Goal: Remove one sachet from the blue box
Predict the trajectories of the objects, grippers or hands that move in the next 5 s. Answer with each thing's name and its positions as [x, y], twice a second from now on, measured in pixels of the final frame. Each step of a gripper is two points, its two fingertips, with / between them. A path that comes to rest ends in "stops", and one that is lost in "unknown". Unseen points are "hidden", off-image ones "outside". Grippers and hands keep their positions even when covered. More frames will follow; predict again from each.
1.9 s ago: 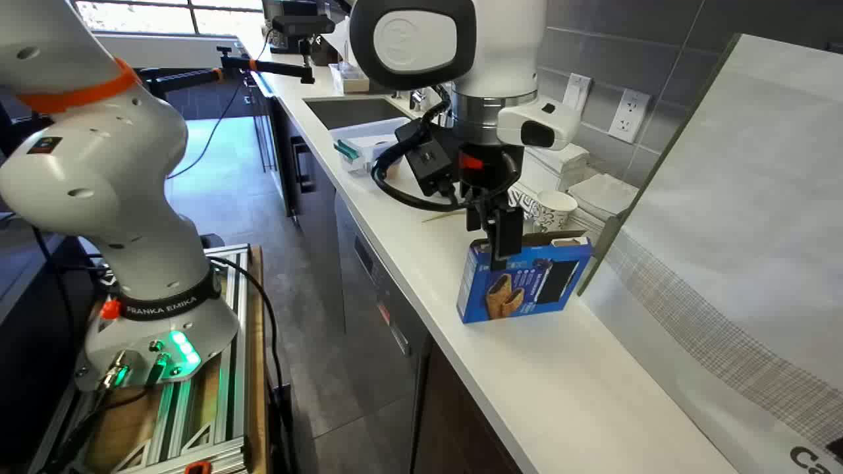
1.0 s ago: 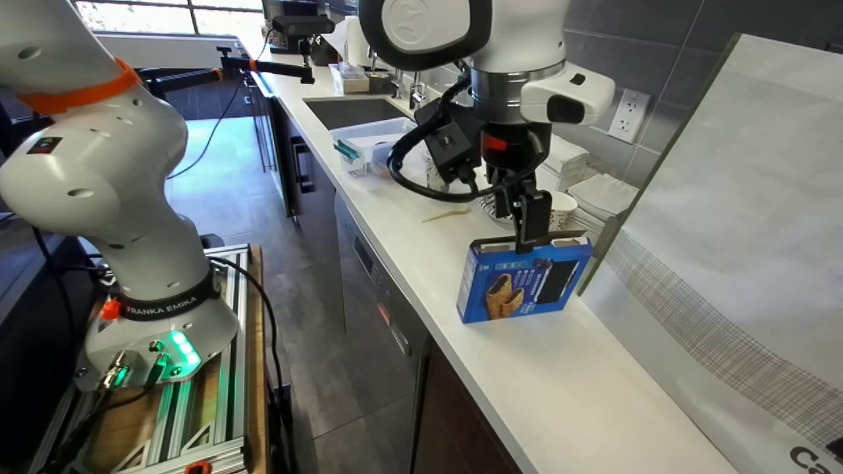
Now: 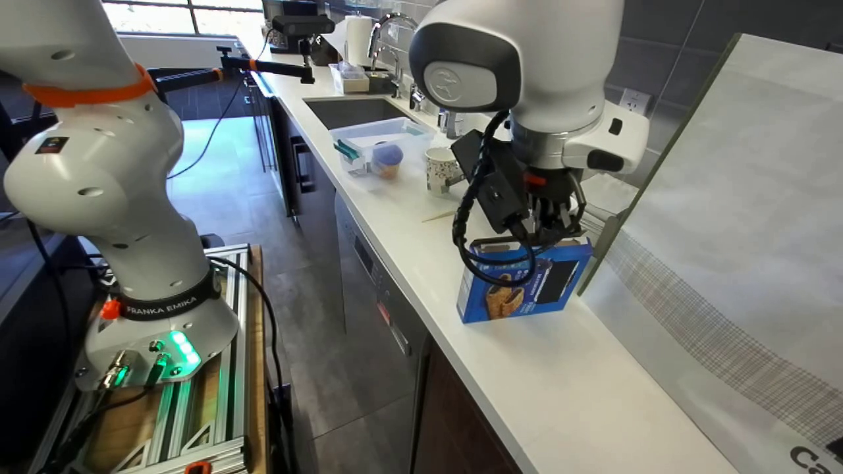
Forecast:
gripper: [542, 238]/[541, 237] [539, 241]/[539, 241] [536, 245]/[536, 244] [537, 250]/[529, 239] [543, 265]/[518, 234] [542, 266]/[511, 230] [541, 261]/[509, 227] [542, 256]/[507, 224] [545, 253]/[507, 223] [546, 250]/[514, 227] [544, 243]/[525, 230]

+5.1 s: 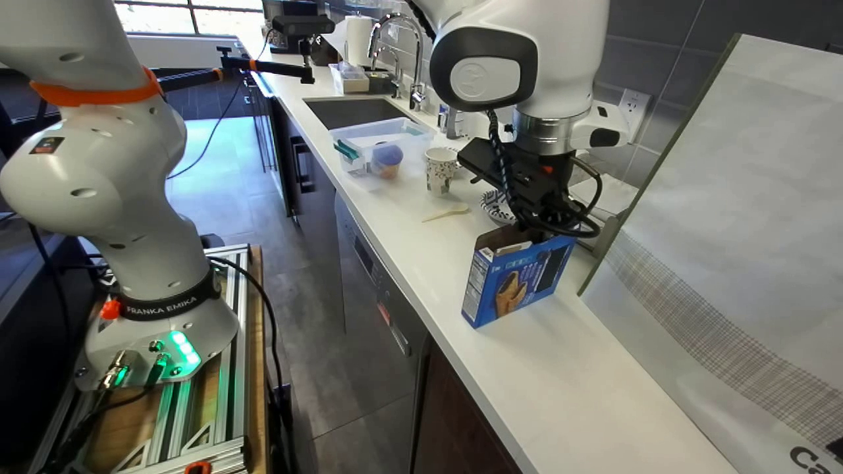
gripper: [543, 243]/[525, 231] [535, 244]/[525, 237] [531, 249]/[521, 242] [533, 248]/[523, 241] [545, 253]/[513, 231] [546, 258]/[506, 231] [541, 252]/[518, 237] [534, 246]/[531, 244] [537, 244]/[532, 241] [534, 246]/[531, 244] [530, 249]/[528, 247]

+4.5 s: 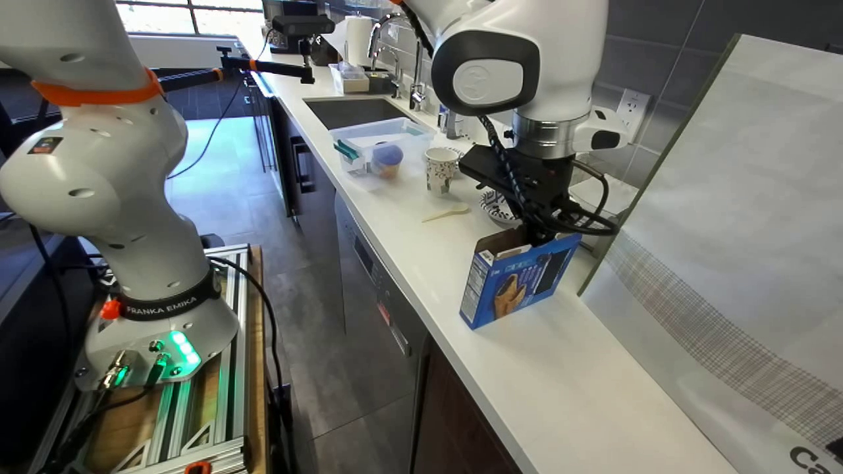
gripper: [534, 245]/[531, 243] [530, 249]/[528, 247] [528, 249]/[528, 249] [529, 253]/[525, 250] [540, 260]/[514, 242] [547, 259]/[511, 235] [541, 252]/[519, 238] [537, 250]/[522, 240] [529, 251]/[519, 244] [521, 255]/[513, 248] [517, 254]/[513, 251]

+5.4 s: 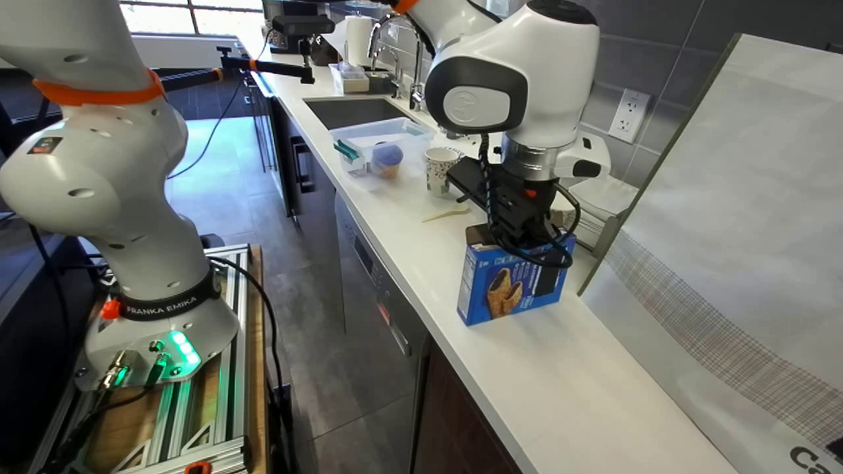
blue foil sachet: hidden hidden [542, 253] [558, 237] [576, 216] [597, 193] [559, 173] [521, 152] [482, 136] [439, 153] [412, 182]
gripper: [516, 253]/[515, 253] [530, 246]/[530, 246] [548, 232]/[548, 232] [568, 216]/[568, 216] [589, 191]/[589, 191] [606, 164]/[605, 164] [602, 128]/[601, 127] [544, 106]/[543, 105] [484, 111]/[483, 111] [439, 129]/[439, 129] [408, 163]/[408, 162]

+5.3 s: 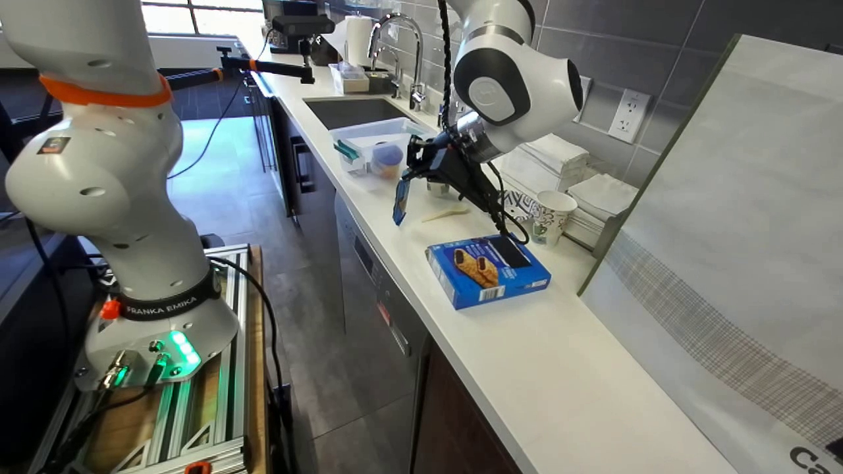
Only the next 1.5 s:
blue foil sachet: [400, 199] [406, 211] [412, 223] [418, 234]
gripper: [404, 178]/[404, 178] [412, 196]/[412, 196] [440, 217]/[429, 213] [500, 214]/[465, 204]

